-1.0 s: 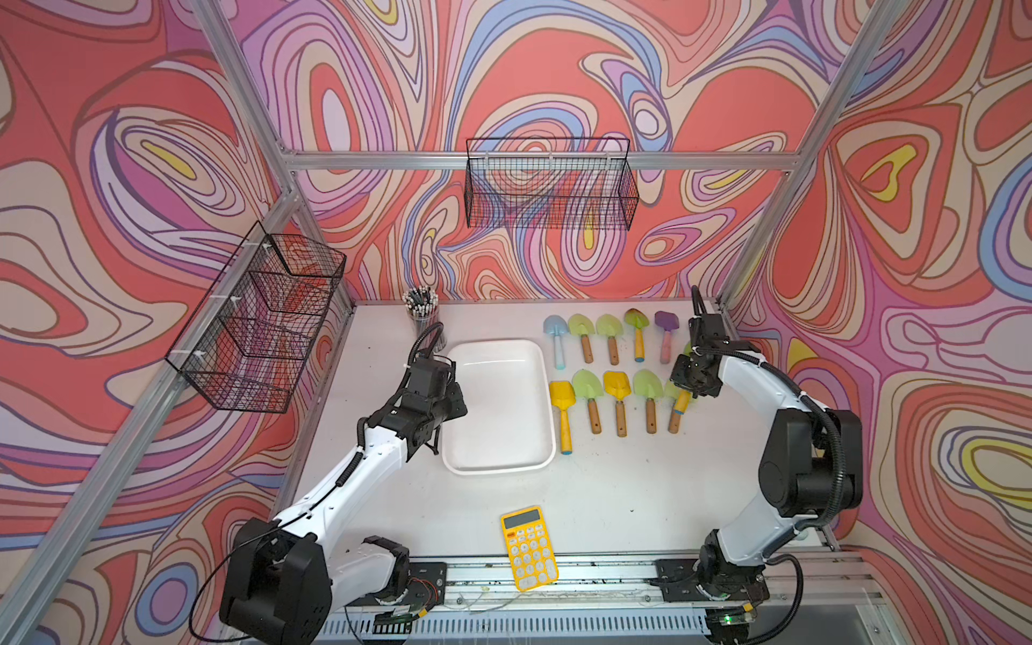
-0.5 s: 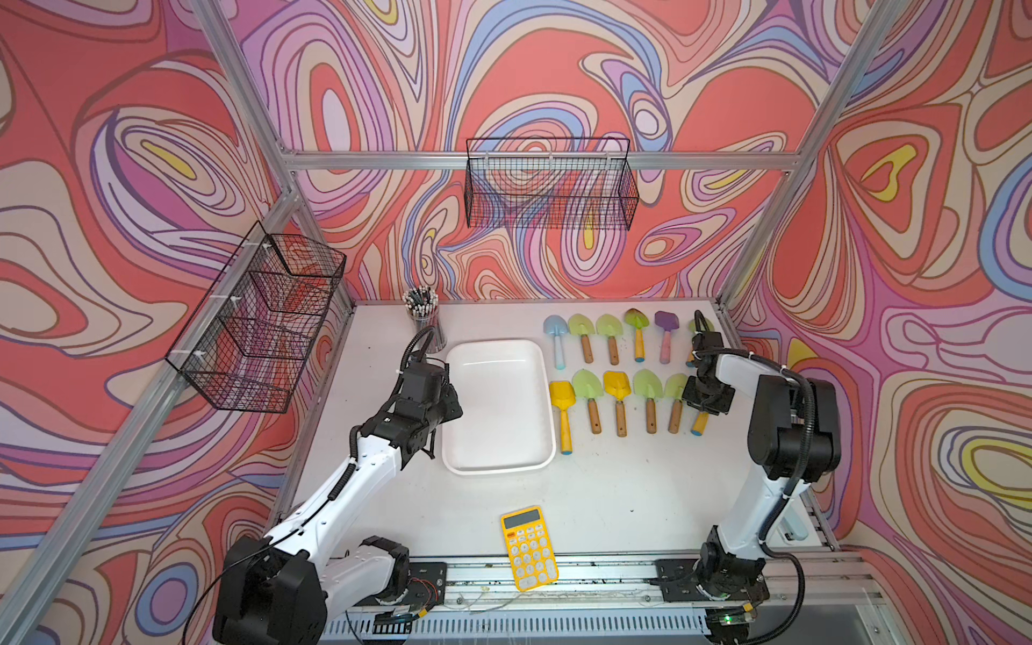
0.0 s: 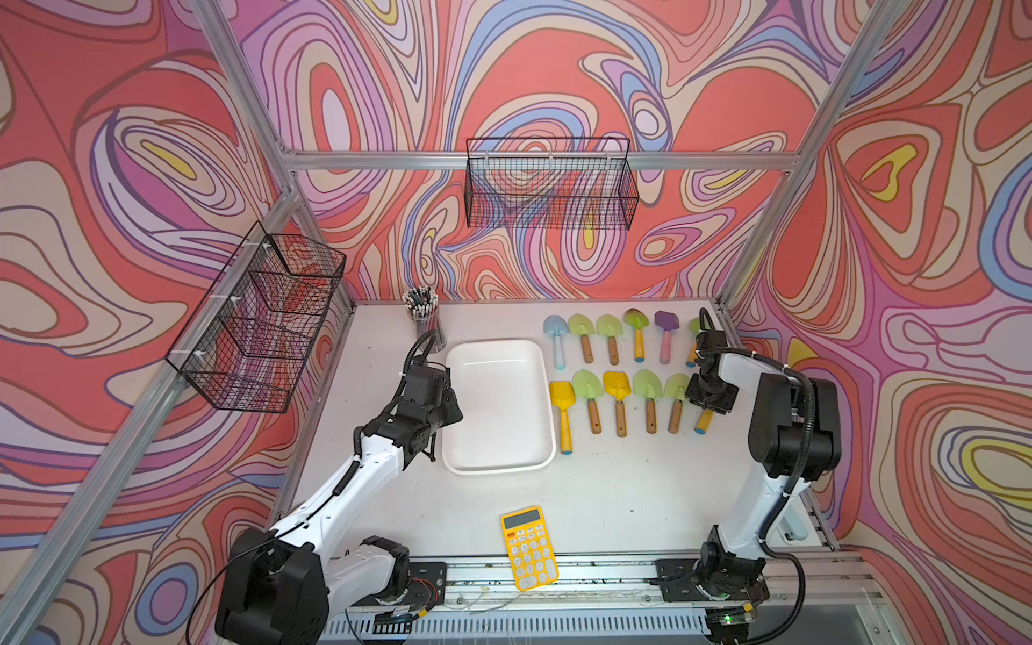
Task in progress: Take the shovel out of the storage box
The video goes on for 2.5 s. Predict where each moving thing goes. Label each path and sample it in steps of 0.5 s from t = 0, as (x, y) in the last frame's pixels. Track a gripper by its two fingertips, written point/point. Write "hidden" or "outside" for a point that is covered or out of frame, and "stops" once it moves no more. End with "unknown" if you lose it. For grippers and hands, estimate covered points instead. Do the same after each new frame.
robot's left gripper: (438, 404)/(455, 399) (422, 406)/(441, 396) (387, 403)/(413, 384) (379, 400)/(414, 383) (380, 403)/(416, 392) (400, 396)/(437, 394)
robot's right gripper: (703, 405)/(716, 410) (696, 355)/(715, 366) (670, 366)/(692, 374) (675, 365)/(701, 372) (666, 372)/(690, 376) (654, 377)/(678, 379)

